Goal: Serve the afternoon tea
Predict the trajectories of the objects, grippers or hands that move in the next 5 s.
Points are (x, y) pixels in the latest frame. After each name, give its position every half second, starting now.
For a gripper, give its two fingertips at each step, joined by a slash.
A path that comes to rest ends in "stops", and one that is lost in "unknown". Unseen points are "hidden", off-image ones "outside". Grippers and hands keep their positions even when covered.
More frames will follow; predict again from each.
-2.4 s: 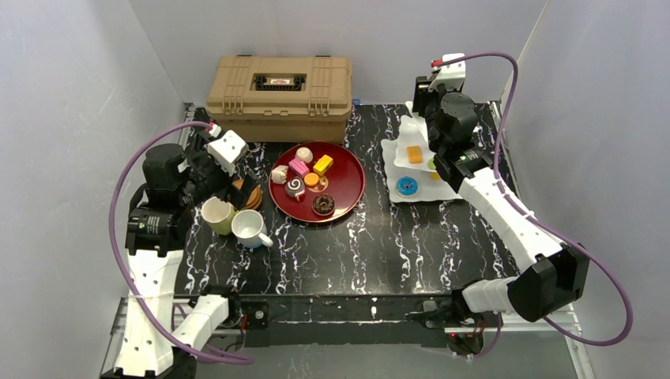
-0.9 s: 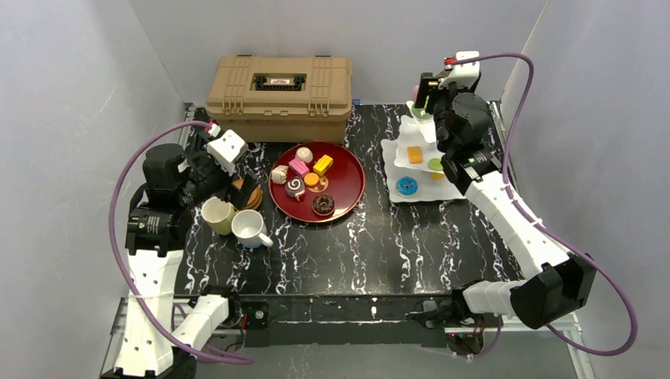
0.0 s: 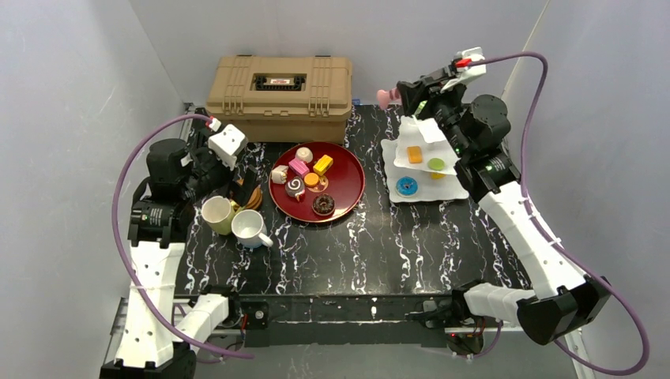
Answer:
pink-tipped serving tongs: (410, 89) (351, 120) (312, 151) (304, 167) (301, 171) (299, 173) (296, 176) (296, 178) (299, 176) (305, 171) (308, 167)
chocolate swirl roll cake: (295, 188) (295, 188) (295, 188) (295, 188) (295, 188) (295, 189) (294, 190) (293, 192) (293, 196) (295, 201) (295, 203)
white cake slice: (280, 174) (280, 174) (280, 174) (280, 174) (280, 174) (280, 174) (280, 174) (280, 176) (281, 180) (282, 188) (283, 191)
robot's right gripper: (399, 82)/(421, 76) (342, 117)/(359, 108) (299, 154)/(314, 143) (292, 166)/(309, 156) (291, 168)/(308, 157) (285, 163)/(302, 152) (287, 168)/(300, 159) (288, 171)/(301, 161) (289, 155)/(292, 152) (292, 157)/(296, 154) (293, 136)/(297, 132)

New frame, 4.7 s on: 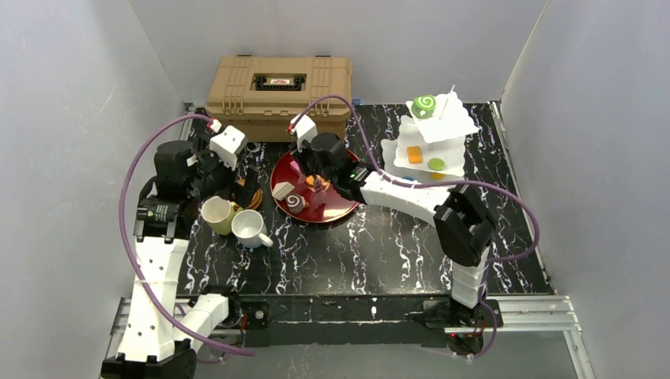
pink-tipped serving tongs: (308, 169) (304, 171) (294, 179) (298, 182) (302, 185) (301, 187) (299, 190) (295, 185) (292, 176) (290, 170) (291, 170)
robot's left gripper: (230, 163)/(261, 183) (244, 159)/(271, 183) (258, 169)/(276, 203) (272, 201)/(278, 241) (280, 217)/(280, 229) (280, 220)/(280, 223) (279, 219)/(279, 222) (278, 217)/(279, 220) (281, 204)/(281, 207) stops
robot's right gripper: (293, 155)/(297, 152) (289, 134)/(293, 130) (277, 160)/(278, 155) (287, 178)/(283, 171) (288, 195)/(283, 189) (283, 198)/(263, 159) (313, 141)/(324, 115) (305, 170)/(310, 145) (289, 203)/(285, 169) (273, 195)/(278, 161) (284, 196)/(294, 160)

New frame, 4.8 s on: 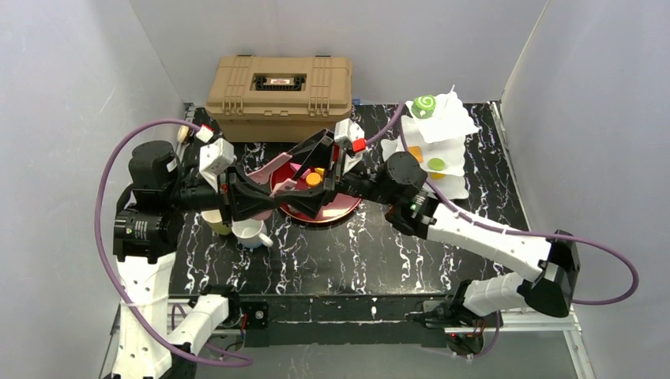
pink-tipped serving tongs: (291, 170) (290, 170) (291, 171) (293, 172) (297, 173) (291, 178) (290, 181) (291, 183) (293, 184) (295, 184) (314, 160)
robot's left gripper: (280, 199)/(281, 202) (280, 200)/(281, 203) (281, 204)/(281, 207) (277, 187)/(281, 205) (249, 150)/(271, 171) (236, 146)/(263, 159) stops
robot's right gripper: (276, 192)/(285, 157) (274, 194)/(282, 158) (267, 195)/(268, 160) (271, 187)/(274, 166) (280, 172)/(292, 153) (279, 181)/(294, 165) (282, 183)/(298, 167) (282, 187)/(298, 171) (281, 188)/(297, 173) (284, 189)/(296, 177) (298, 161)/(311, 148)

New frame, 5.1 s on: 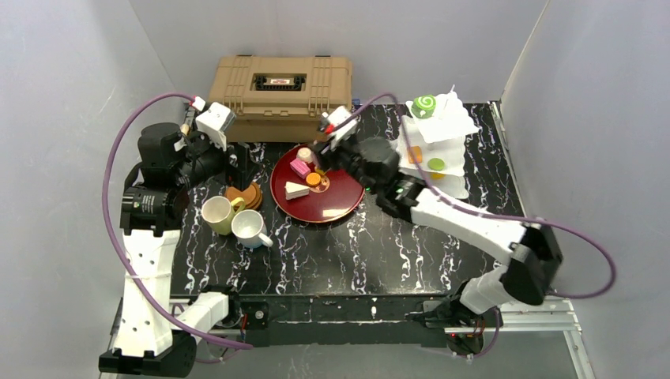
pink-tipped serving tongs: (322, 150) (375, 140) (400, 158) (394, 164) (401, 157) (425, 132) (448, 107) (459, 95) (459, 93) (460, 96) (462, 100)
robot's right gripper: (310, 143)/(325, 130) (377, 127)/(395, 119) (390, 149)/(408, 143) (384, 162)/(400, 155) (385, 155)/(402, 148) (417, 116)/(439, 111) (441, 101)/(463, 98) (455, 89)/(478, 88) stops

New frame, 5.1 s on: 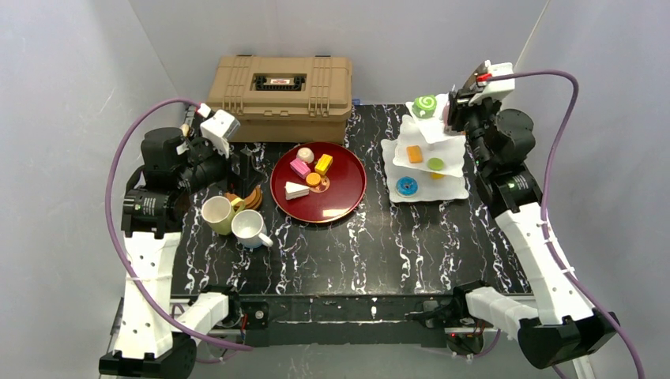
pink-tipped serving tongs: (462, 101) (403, 121) (326, 158) (292, 176) (291, 180) (293, 185) (299, 192) stops
robot's left gripper: (240, 158)/(264, 173) (241, 159)/(265, 173) (241, 162)/(265, 176) (240, 162)/(264, 176) (240, 162)/(264, 175) (239, 161)/(264, 176) (247, 179)/(265, 201) (253, 184)/(266, 208) (253, 187)/(266, 211) stops
robot's right gripper: (451, 92)/(463, 90) (367, 124)/(374, 119) (297, 179)/(307, 168) (281, 177)/(296, 163) (279, 177)/(295, 161) (285, 175)/(297, 164) (294, 160)/(294, 160) (304, 186)/(315, 174) (322, 195)/(326, 191) (320, 191)/(330, 182) (316, 199)/(321, 195)

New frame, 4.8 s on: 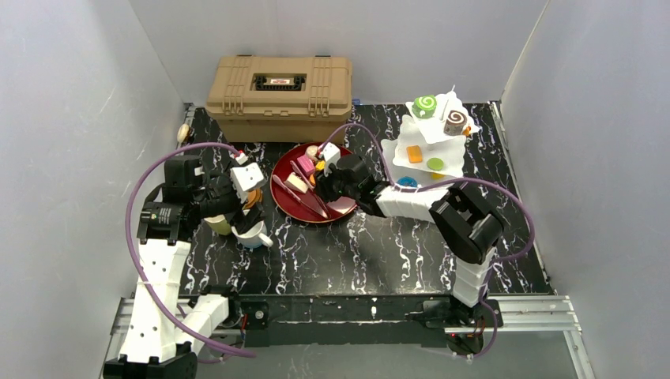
pink-tipped serving tongs: (300, 192) (299, 192) (297, 193) (294, 196) (292, 199) (295, 196) (304, 196) (309, 197) stops
white cake slice: (297, 182) (292, 186) (288, 190) stops
robot's left gripper: (254, 188)/(268, 214) (255, 187)/(269, 217) (263, 192)/(270, 228) (275, 188)/(269, 222) (273, 204)/(267, 222) (271, 211)/(270, 213) (280, 211)/(280, 214) (286, 217)/(286, 219) (289, 221)/(289, 223) stops
robot's right gripper: (314, 190)/(322, 183) (319, 202)/(319, 202) (322, 183)/(322, 183) (323, 209)/(323, 209) (317, 206)/(317, 206) (313, 212)/(325, 192) (334, 215)/(351, 186) (311, 215)/(322, 182) (303, 208)/(312, 173) (307, 217)/(311, 179) (307, 218)/(311, 178)

